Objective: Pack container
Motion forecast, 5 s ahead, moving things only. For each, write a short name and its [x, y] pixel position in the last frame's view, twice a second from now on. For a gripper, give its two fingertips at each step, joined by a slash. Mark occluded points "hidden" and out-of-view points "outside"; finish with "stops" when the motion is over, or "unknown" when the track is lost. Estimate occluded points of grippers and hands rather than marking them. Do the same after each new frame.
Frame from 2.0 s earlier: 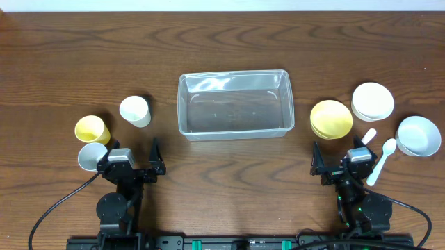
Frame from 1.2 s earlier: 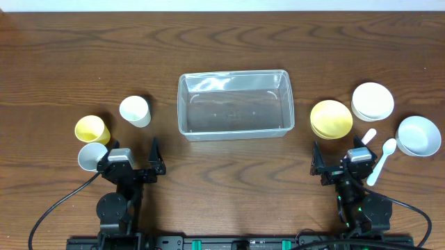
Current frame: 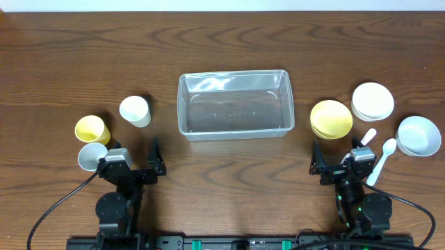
white cup: [136, 111] [136, 111] hidden [136, 111] [136, 111] [136, 111] [135, 114] [134, 117] [159, 110] [183, 102] [198, 98]
robot's left gripper: [120, 143]/[154, 140] [109, 143]/[147, 135] [109, 122]/[149, 112] [126, 107]/[160, 98] [134, 114]/[160, 109] [142, 113]/[149, 111] [145, 112]/[145, 112] [146, 110]/[146, 110] [203, 83]/[204, 83] [209, 98]/[210, 99] [205, 99]/[210, 101]
robot's right gripper: [314, 142]/[351, 137] [316, 144]/[353, 142] [309, 144]/[344, 146] [307, 146]/[341, 148] stops

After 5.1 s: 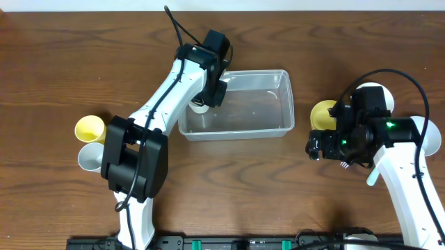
grey cup: [95, 158] [95, 158] [95, 158] [95, 158] [95, 158] [95, 158] [95, 158] [99, 159] [102, 156] [106, 153] hidden
robot's left gripper: [204, 99]/[211, 101] [197, 95]/[215, 101] [116, 102]/[145, 97] [93, 145]/[116, 132] [102, 171]/[124, 157] [100, 164]/[124, 149] [101, 161]/[128, 147] [108, 159]/[124, 151] [116, 156]/[117, 155] [120, 147]/[121, 147] [181, 109]/[182, 109]

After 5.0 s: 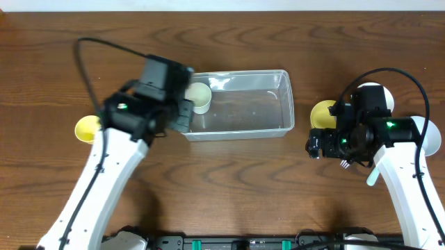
yellow cup: [92, 131] [92, 131] [92, 131] [92, 131] hidden [92, 131] [92, 131] [92, 131] [97, 123] [106, 111] [113, 100]
robot's left gripper: [181, 109]/[182, 109] [203, 120]/[204, 120] [205, 126]/[208, 128] [199, 123]/[209, 127] [138, 76]/[169, 81] [82, 107]/[109, 95] [93, 122]/[118, 111] [95, 135]/[114, 125] [104, 131]/[106, 130] [105, 131]/[105, 130] [140, 88]/[141, 88]

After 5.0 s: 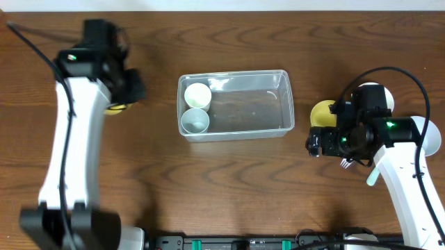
yellow cup: [113, 100] hidden [216, 94] [217, 96] [220, 96] [235, 100] [253, 112] [252, 120] stops
robot's left gripper: [133, 93]/[134, 93] [217, 75]/[218, 75] [229, 95]/[230, 95] [230, 101]/[230, 101] [230, 100]/[230, 100] [225, 98]/[232, 105] [224, 97]/[233, 107] [228, 105]/[236, 115] [246, 107]/[253, 119] [255, 101]/[262, 112] [256, 108]/[263, 119]
robot's right gripper: [307, 144]/[341, 147] [329, 136]/[364, 151] stops

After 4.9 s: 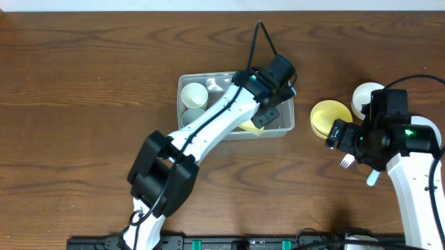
yellow cup: [250, 121] [249, 121] [235, 117] [222, 106] [221, 105] [218, 101] [216, 93] stops
robot's left gripper: [256, 106]/[263, 117] [253, 110]/[260, 121] [234, 104]/[240, 115] [225, 96]/[232, 108] [206, 89]/[215, 99] [194, 83]/[204, 92] [193, 80]/[204, 88] [188, 63]/[203, 71] [197, 71]/[204, 74] [197, 77]/[198, 77] [208, 87]/[208, 87]

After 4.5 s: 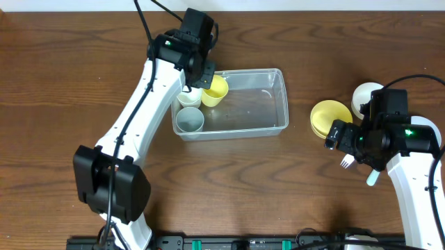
robot's left gripper: [197, 77]/[198, 77] [208, 87]/[208, 87] [208, 88]/[208, 88] [207, 89]/[208, 89] [206, 93]/[207, 94] [204, 88]/[205, 88] [204, 83]/[207, 84] [181, 74]/[192, 77] [107, 92]/[119, 89] [106, 99]/[118, 95] [106, 99]/[118, 95]
robot's right gripper: [327, 138]/[362, 153] [327, 138]/[362, 153] [327, 139]/[362, 153] [327, 139]/[362, 153] [327, 139]/[362, 153] [327, 139]/[362, 153] [327, 139]/[362, 153] [328, 129]/[363, 141] [342, 103]/[383, 109] [304, 117]/[338, 112] [304, 123]/[331, 118]

